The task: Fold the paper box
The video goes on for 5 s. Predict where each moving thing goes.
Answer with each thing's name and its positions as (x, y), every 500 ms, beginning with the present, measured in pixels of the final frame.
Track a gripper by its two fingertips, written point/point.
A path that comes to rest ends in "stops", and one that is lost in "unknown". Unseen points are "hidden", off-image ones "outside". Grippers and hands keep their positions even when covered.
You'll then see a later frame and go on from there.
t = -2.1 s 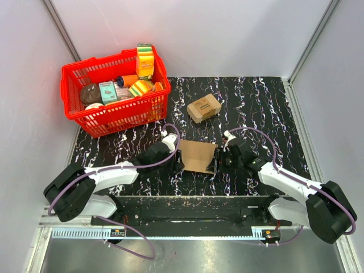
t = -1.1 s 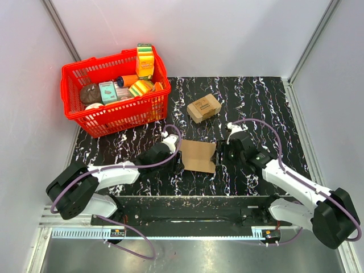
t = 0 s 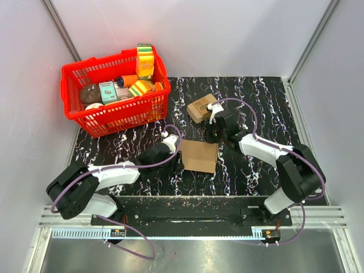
robot's left gripper: (175, 163)/(183, 167) (174, 164)/(183, 168) (173, 163)/(183, 167) (174, 162)/(184, 166) (173, 160)/(184, 164) (174, 158)/(185, 162) (173, 158)/(185, 162) (168, 155)/(180, 160) (183, 175)/(183, 175) (195, 175)/(195, 175) (197, 177)/(197, 177)
robot's right gripper: (204, 136)/(206, 136) (202, 139)/(204, 138) (203, 141)/(205, 140) (203, 142)/(205, 141) (202, 143)/(204, 142) (202, 143)/(204, 143) (203, 143)/(204, 143) (203, 145)/(205, 145) (209, 148)/(211, 148) (212, 154)/(213, 154) (210, 159)/(211, 159)

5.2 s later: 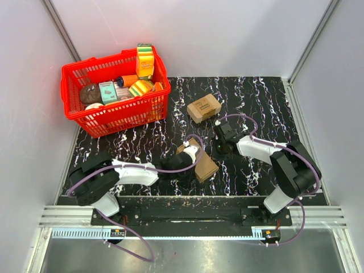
plain brown paper box: (197, 160) (199, 159) (196, 160) (190, 161) (188, 162) (188, 163) (188, 162) (186, 161) (185, 161) (188, 161) (190, 162)
robot's left gripper: (195, 176)/(195, 176) (193, 176)/(193, 176) (196, 180)/(196, 180) (197, 182)/(197, 182) (191, 182)/(191, 182) (172, 151)/(172, 151) (164, 144)/(164, 144) (167, 149)/(167, 149) (168, 154)/(168, 154) (175, 170)/(175, 170) (179, 175)/(179, 175)
robot's right gripper: (212, 160)/(213, 160) (219, 166)/(220, 166) (219, 173)/(220, 173) (214, 175)/(214, 175) (218, 167)/(219, 167) (211, 167)/(212, 167) (208, 171)/(208, 171) (207, 166)/(207, 166) (204, 157)/(205, 157) (213, 167)/(213, 167) (208, 175)/(208, 175)

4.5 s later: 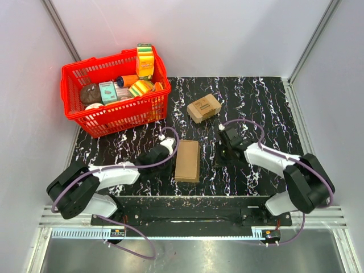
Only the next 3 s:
robot's left gripper: (174, 169)/(174, 169) (179, 174)/(179, 174) (181, 178)/(181, 178) (184, 179)/(184, 179) (176, 179)/(176, 179) (159, 170)/(168, 171) (151, 166)/(171, 165)
robot's right gripper: (213, 166)/(213, 166) (208, 174)/(208, 174) (208, 177)/(208, 177) (207, 178)/(207, 178) (214, 172)/(216, 172) (215, 157)/(219, 158) (210, 153)/(227, 154)

